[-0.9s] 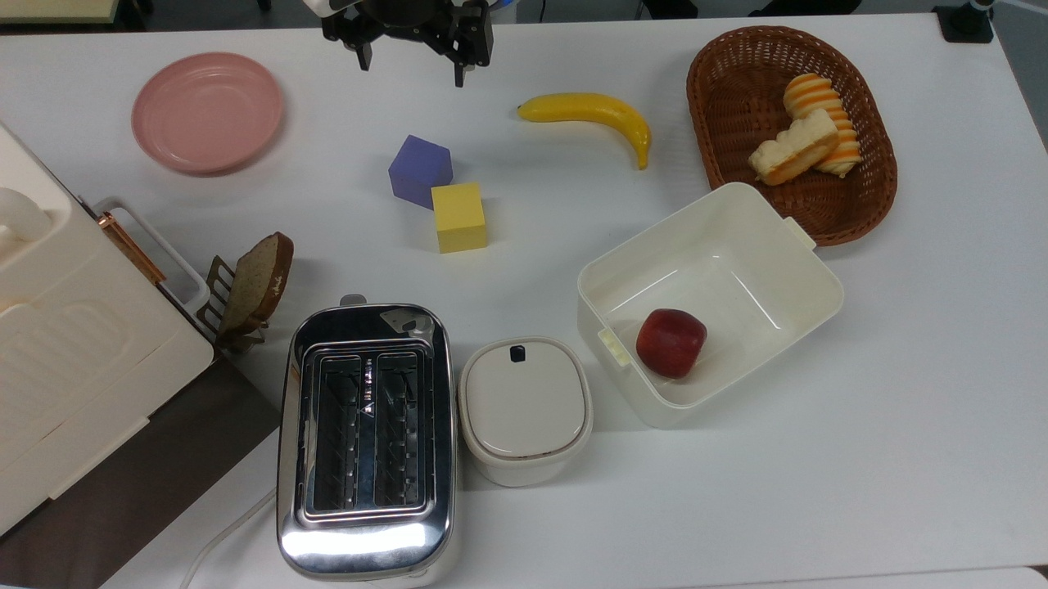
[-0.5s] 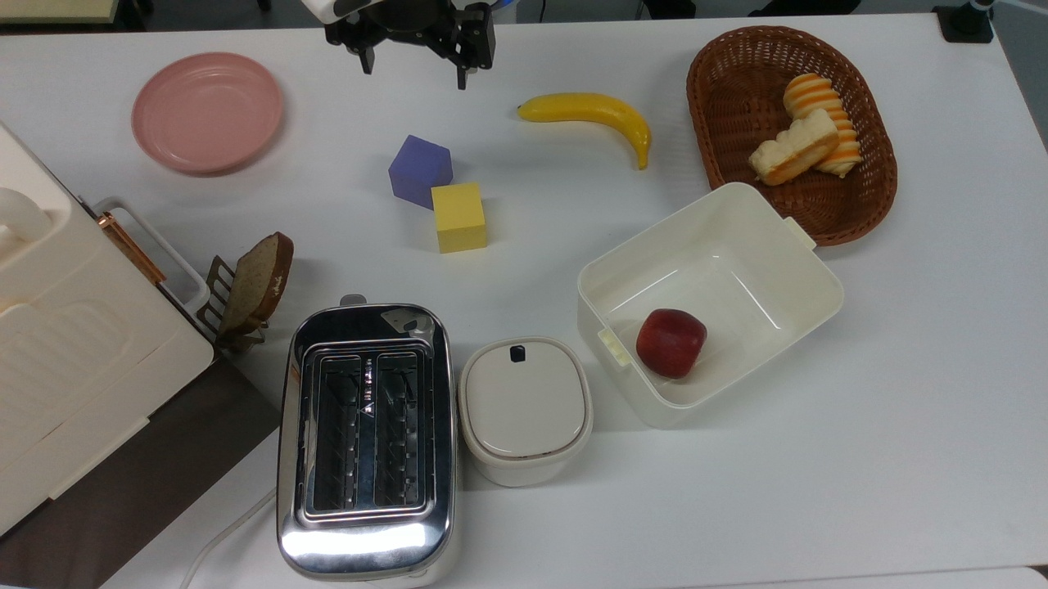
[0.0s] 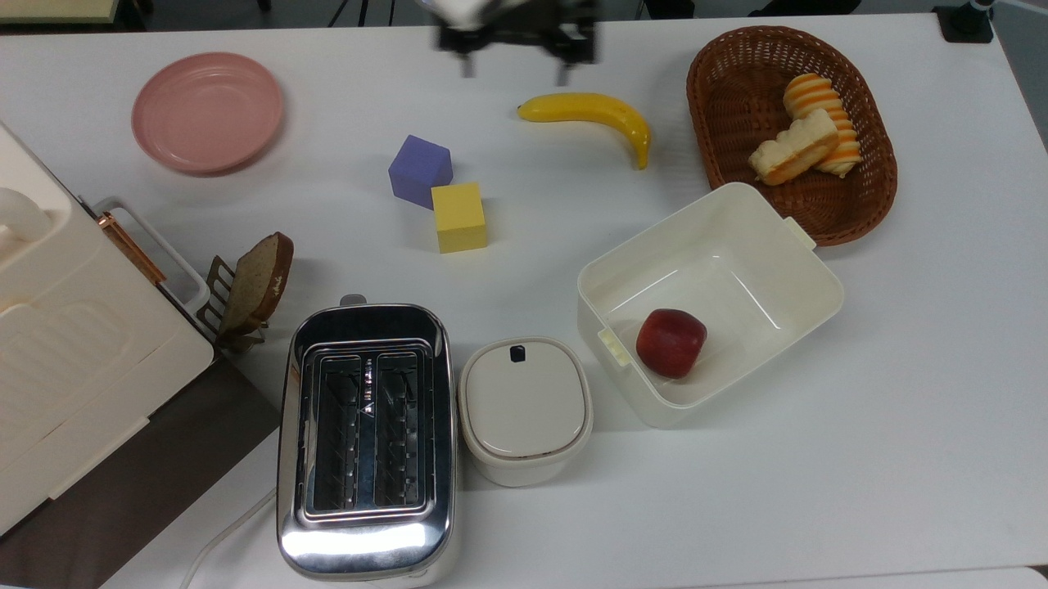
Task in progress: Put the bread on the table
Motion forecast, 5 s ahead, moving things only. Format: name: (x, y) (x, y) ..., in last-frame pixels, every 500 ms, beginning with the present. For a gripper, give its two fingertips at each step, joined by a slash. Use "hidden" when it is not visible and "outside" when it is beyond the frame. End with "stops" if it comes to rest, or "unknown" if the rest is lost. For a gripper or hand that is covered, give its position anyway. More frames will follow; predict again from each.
pale rectangular bread piece: (794, 147) (794, 147) (794, 148) (793, 152) (796, 155) (795, 149) (793, 144) (779, 121) stops
gripper: (476, 69)/(561, 78) (658, 61)/(736, 80) (747, 95)/(807, 131) (751, 135)/(802, 170) (766, 161)/(767, 162) (744, 132)/(788, 159) (750, 134)/(800, 168) (748, 102)/(753, 105) (662, 62)/(692, 73) (737, 108)/(801, 138) (750, 114)/(804, 144)

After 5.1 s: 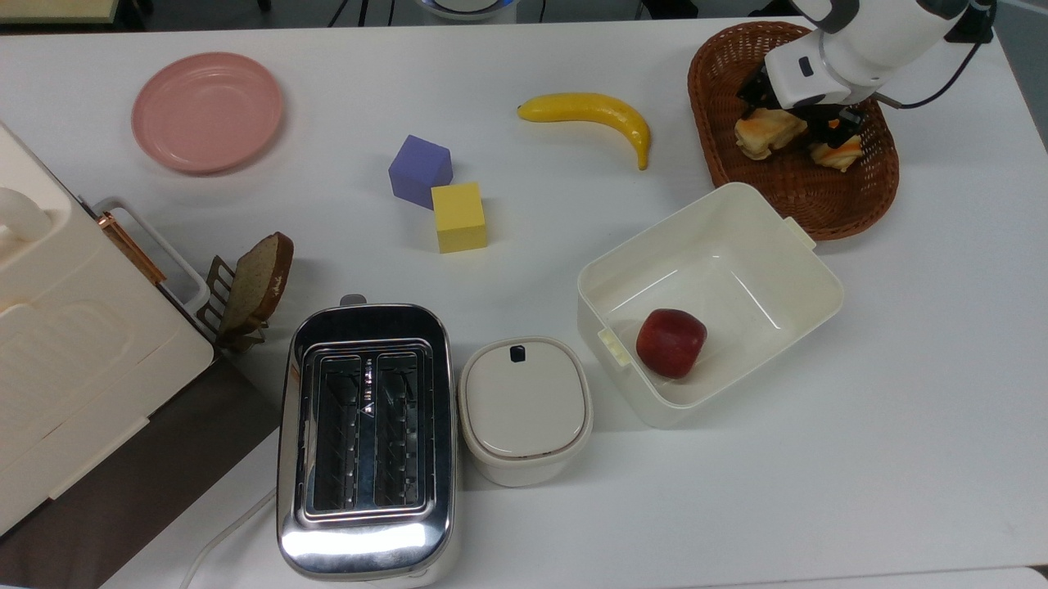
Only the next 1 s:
pale rectangular bread piece: (780, 119) (764, 110) (632, 87)
gripper: (750, 115)/(802, 144) (765, 111)/(778, 118) (660, 56)/(670, 60)

